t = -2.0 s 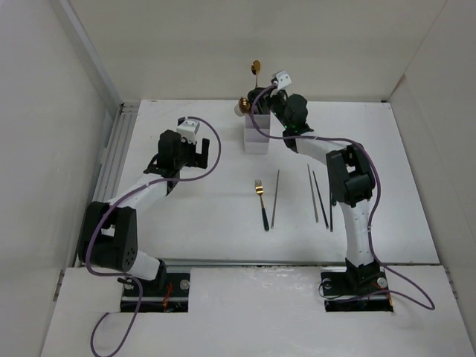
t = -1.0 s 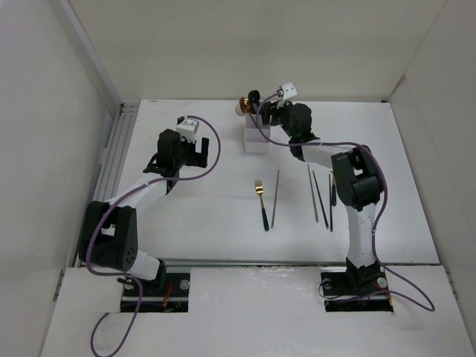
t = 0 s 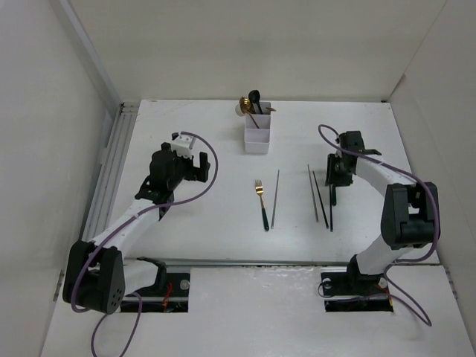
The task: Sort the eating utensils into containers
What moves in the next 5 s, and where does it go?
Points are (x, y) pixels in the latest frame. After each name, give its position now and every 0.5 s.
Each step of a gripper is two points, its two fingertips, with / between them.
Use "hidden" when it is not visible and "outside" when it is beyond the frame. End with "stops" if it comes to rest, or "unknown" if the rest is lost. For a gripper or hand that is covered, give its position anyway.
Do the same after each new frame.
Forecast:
gold fork with dark handle: (333, 182) (334, 182) (335, 183) (337, 183) (329, 137) (277, 106) (255, 103) (254, 110) (252, 113) stops
robot's left gripper: (185, 156)/(209, 163) (185, 156)/(210, 163) (185, 157)/(210, 164) (185, 157)/(209, 164) (185, 159)/(210, 166) (187, 149)/(212, 155) (184, 149)/(208, 154) (183, 148)/(207, 154) (178, 145)/(204, 149) (174, 156)/(200, 158) (177, 159)/(203, 163)
robot's right gripper: (327, 184)/(334, 185) (333, 188)/(337, 189) (336, 187)/(340, 187) (338, 186)/(338, 186) (342, 140)/(342, 140) (267, 98)/(267, 98) (250, 99)/(250, 99) (255, 114)/(258, 112) (255, 118)/(268, 110) (243, 186)/(255, 180) (250, 217)/(263, 212)

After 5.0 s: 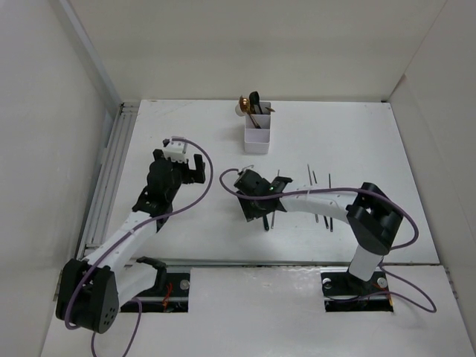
gold fork with dark handle: (262, 205) (262, 205) (259, 206) (256, 159) (257, 103) (257, 93) (256, 98) (254, 104) (252, 109) (251, 111) (251, 113)
robot's left gripper: (177, 159)/(204, 163) (177, 162)/(204, 165) (177, 163)/(203, 166) (175, 163)/(202, 166) (172, 155)/(198, 156) (173, 145)/(198, 146) (172, 143)/(197, 144) (171, 142)/(197, 143) (172, 142)/(198, 143) stops
robot's right gripper: (249, 216)/(261, 211) (257, 215)/(269, 211) (259, 210)/(259, 210) (252, 174)/(252, 174) (260, 93)/(260, 93) (255, 96)/(255, 96) (257, 102)/(258, 102) (256, 103)/(256, 103) (255, 108)/(255, 108) (255, 113)/(255, 113) (254, 117)/(261, 109)

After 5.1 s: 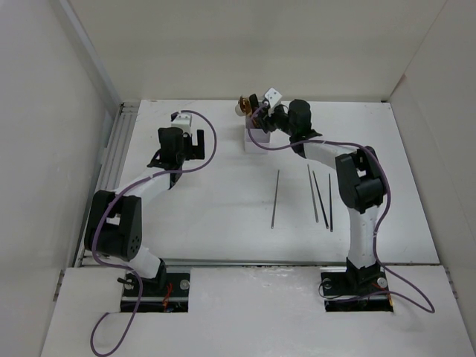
silver chopstick: (275, 199) (275, 199) (275, 199) (275, 198) (275, 193) (269, 162) (256, 111) (251, 106) (251, 111) (250, 119) (242, 134)
robot's left gripper: (175, 143)/(200, 145) (176, 147)/(202, 150) (181, 158)/(206, 162) (182, 159)/(207, 163) (181, 160)/(207, 165) (180, 162)/(206, 166) (183, 151)/(208, 154) (180, 148)/(205, 151) (179, 147)/(204, 150) stops
robot's right gripper: (254, 118)/(262, 109) (256, 119)/(270, 112) (267, 186)/(281, 183) (270, 198)/(278, 197) (276, 194)/(276, 194) (269, 164)/(269, 164) (253, 103)/(253, 103) (248, 102)/(248, 102) (250, 111)/(250, 111) (250, 121)/(250, 121) (249, 134)/(256, 129)

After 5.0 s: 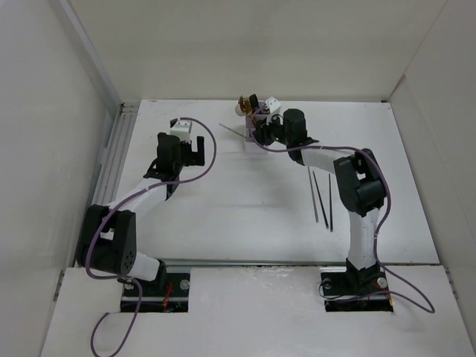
silver chopstick: (312, 193) (312, 193) (312, 193) (316, 195) (316, 195) (315, 195) (312, 193) (288, 137) (256, 110) (247, 118) (250, 127)
robot's left gripper: (177, 147)/(202, 150) (176, 147)/(202, 151) (177, 153)/(203, 156) (179, 153)/(204, 157) (179, 153)/(204, 157) (179, 153)/(204, 157) (178, 156)/(203, 159) (178, 158)/(203, 161) (177, 148)/(203, 149) stops
robot's right gripper: (249, 134)/(256, 129) (269, 118)/(283, 111) (304, 186)/(314, 186) (310, 196)/(315, 196) (309, 187)/(314, 187) (312, 192)/(316, 192) (310, 189)/(310, 189) (290, 137)/(290, 137) (247, 110)/(247, 110) (245, 116)/(245, 116) (250, 127)/(250, 127)

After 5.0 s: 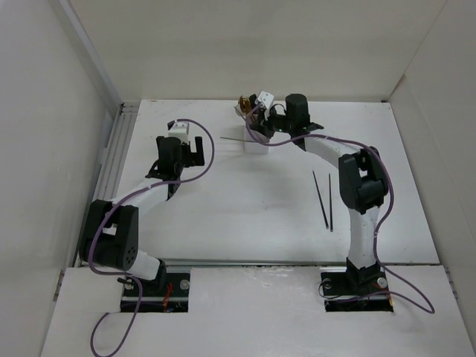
silver chopstick: (250, 126) (244, 129) stops
black chopstick: (321, 199) (321, 199) (321, 199) (321, 199) (319, 198) (310, 178) (267, 111) (244, 121) (242, 130) stops
robot's left gripper: (175, 150)/(200, 150) (175, 150)/(201, 151) (176, 151)/(201, 153) (175, 156)/(201, 158) (174, 160)/(200, 161) (175, 160)/(200, 162) (174, 156)/(200, 157) (172, 155)/(197, 155) (170, 154)/(196, 154) (170, 150)/(196, 151) (169, 155)/(195, 156)
robot's right gripper: (250, 127)/(250, 127) (251, 136)/(254, 130) (297, 128)/(305, 125) (314, 186)/(323, 185) (318, 193)/(318, 193) (314, 175)/(314, 175) (264, 103)/(264, 103) (242, 117)/(242, 117) (249, 132)/(252, 126) (287, 111)/(298, 105) (329, 187)/(342, 189)

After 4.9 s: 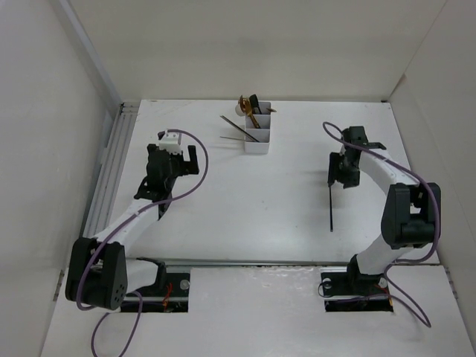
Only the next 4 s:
black chopstick: (330, 202) (333, 202) (327, 185) (277, 136) (248, 118) (241, 130) (237, 135) stops
robot's left gripper: (169, 154)/(195, 156) (169, 154)/(196, 156) (174, 156)/(200, 158) (180, 153)/(205, 155) (178, 149)/(203, 151) (177, 149)/(202, 151) (178, 149)/(203, 150) (168, 148)/(195, 148) (162, 165)/(188, 161)
robot's right gripper: (330, 185)/(343, 187) (332, 193)/(334, 194) (326, 176)/(326, 176) (279, 105)/(279, 105) (242, 117)/(242, 117) (240, 129)/(242, 124) (260, 110)/(270, 99) (366, 125)/(391, 133) (373, 145)/(399, 156)

